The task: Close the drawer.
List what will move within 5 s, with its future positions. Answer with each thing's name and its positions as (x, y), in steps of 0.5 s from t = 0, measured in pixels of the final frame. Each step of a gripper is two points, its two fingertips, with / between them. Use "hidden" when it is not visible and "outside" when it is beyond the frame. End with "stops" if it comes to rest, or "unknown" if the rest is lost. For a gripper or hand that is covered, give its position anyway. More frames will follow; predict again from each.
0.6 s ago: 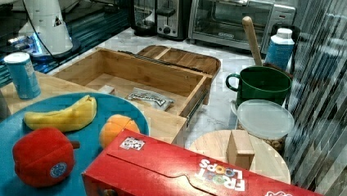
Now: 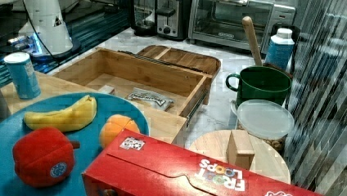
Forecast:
wooden drawer with black handle: (136, 88) (136, 88) (136, 88) (136, 88) (136, 88) (136, 88) (136, 88) (136, 88) (129, 93) (122, 100) (113, 109)
black robot gripper: outside outside outside outside outside (176, 42)/(178, 40) (166, 56)/(168, 54) (159, 61)/(161, 60) (156, 68)/(158, 66) (153, 74)/(156, 72) (143, 84)/(146, 82)

